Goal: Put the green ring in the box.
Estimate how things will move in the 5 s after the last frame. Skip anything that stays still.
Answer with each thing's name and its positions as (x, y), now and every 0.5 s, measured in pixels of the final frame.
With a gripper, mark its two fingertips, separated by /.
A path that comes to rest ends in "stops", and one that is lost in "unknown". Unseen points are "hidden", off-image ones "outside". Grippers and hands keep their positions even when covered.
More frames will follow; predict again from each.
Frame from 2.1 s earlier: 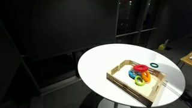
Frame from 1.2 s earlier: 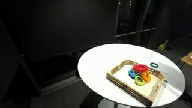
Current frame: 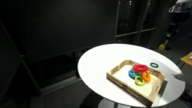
gripper: (173, 38)/(168, 40) (173, 39)/(168, 41) (168, 44)/(162, 46) (163, 50)/(157, 52) (160, 57)/(154, 59) (159, 60)/(153, 63) (159, 62)/(152, 64) (158, 62)/(151, 65) (158, 63)/(151, 65) (157, 64)/(151, 66) (156, 65)/(151, 66)

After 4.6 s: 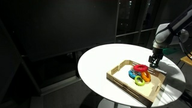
dark green ring: (154, 65) (153, 64) (152, 62) (151, 58) (151, 56) (150, 58) (149, 62) (150, 67) (152, 72) (154, 78) (154, 80)
gripper: (157, 64)/(151, 66) (156, 64)/(151, 66) (153, 62)/(148, 63) (152, 57)/(148, 59) (152, 55)/(149, 57) (150, 58)/(148, 59) (149, 61)/(148, 64) (149, 65)/(148, 68) (146, 66)/(145, 70) (147, 65)/(146, 70) (153, 62)/(152, 67)

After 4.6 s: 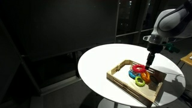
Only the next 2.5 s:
gripper: (147, 65)/(146, 70) (154, 61)/(153, 66) (165, 54)/(161, 58) (176, 46)/(171, 49) (188, 36)/(183, 39) outside/(187, 31)

